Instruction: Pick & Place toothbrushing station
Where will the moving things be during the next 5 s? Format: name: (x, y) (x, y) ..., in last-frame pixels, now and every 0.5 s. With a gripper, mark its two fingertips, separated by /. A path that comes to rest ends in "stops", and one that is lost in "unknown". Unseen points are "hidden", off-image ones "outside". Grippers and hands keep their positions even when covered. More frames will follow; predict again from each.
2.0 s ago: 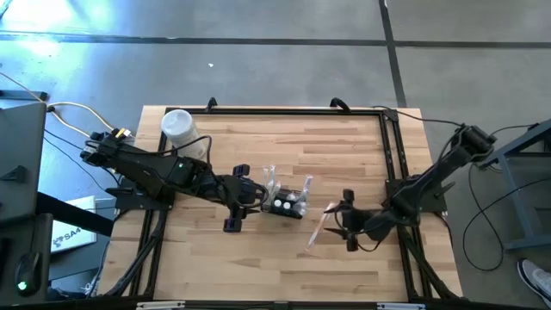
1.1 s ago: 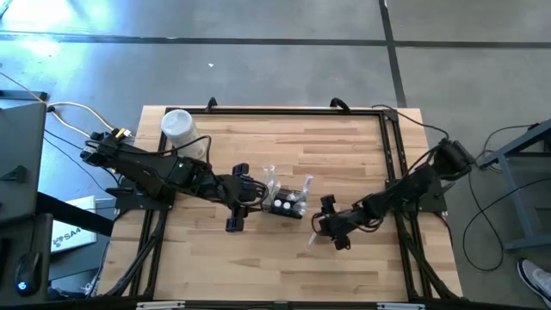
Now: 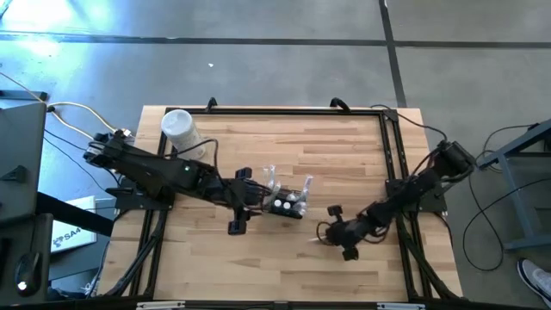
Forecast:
plastic-wrapped toothbrush: (330, 230) (323, 240) (310, 232) (309, 234) (308, 235) (307, 237) (308, 249) (309, 262) (307, 269) (304, 273) (308, 267)
robot's left gripper: (263, 201)/(262, 213) (277, 230)/(274, 242) (288, 238)/(286, 249) (287, 237)/(286, 249) (288, 240)/(287, 246) (285, 242)/(285, 243) (293, 247)/(293, 247) (295, 264)/(295, 264) stops
robot's right gripper: (327, 237)/(326, 236) (318, 241)/(318, 240) (303, 234)/(303, 233) (299, 233)/(299, 233) (298, 234)/(298, 233) (297, 242)/(297, 237) (323, 272)/(327, 260) (335, 280)/(339, 269) (308, 263)/(312, 250) (306, 269)/(310, 256) (321, 262)/(327, 250)

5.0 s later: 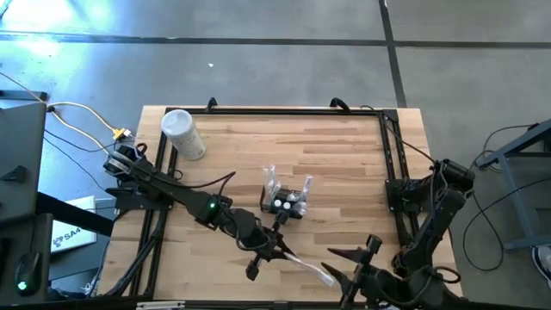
plastic-wrapped toothbrush: (308, 267) (310, 264) (310, 263) (312, 263) (314, 263) (333, 256) (328, 254) (324, 247) (329, 214) (307, 203) (301, 205)
robot's left gripper: (297, 260)/(297, 260) (298, 257)/(298, 257) (298, 256)/(298, 256) (298, 254)/(298, 256) (299, 247)/(294, 261) (284, 226)/(279, 244) (251, 189)/(253, 205) stops
robot's right gripper: (321, 262)/(327, 250) (315, 272)/(319, 259) (302, 267)/(306, 254) (304, 263)/(304, 262) (309, 261)/(310, 259) (334, 262)/(335, 261) (323, 245)/(324, 244) (320, 248)/(321, 246) (315, 210)/(315, 209) (306, 203)/(306, 202) (300, 202)/(301, 201)

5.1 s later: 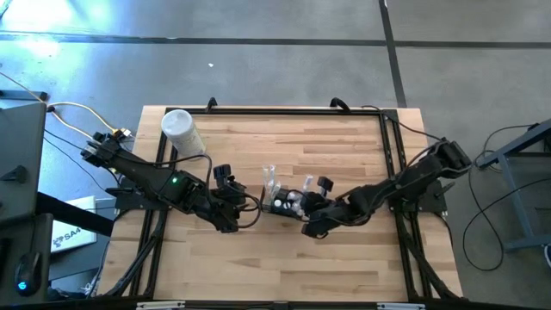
robot's left gripper: (247, 187)/(249, 204) (246, 188)/(249, 204) (246, 190)/(248, 206) (246, 191)/(248, 207) (244, 189)/(245, 206) (221, 176)/(221, 182) (199, 157)/(199, 157) (196, 163)/(196, 163) (201, 172)/(201, 172) (213, 193)/(213, 193) (215, 203)/(215, 203)
robot's right gripper: (299, 202)/(300, 201) (296, 206)/(297, 205) (295, 209)/(298, 204) (298, 205)/(301, 198) (309, 203)/(312, 195) (336, 193)/(336, 193) (348, 189)/(348, 189) (360, 185)/(360, 185) (357, 189)/(357, 189) (349, 192)/(349, 191) (350, 195)/(350, 195)

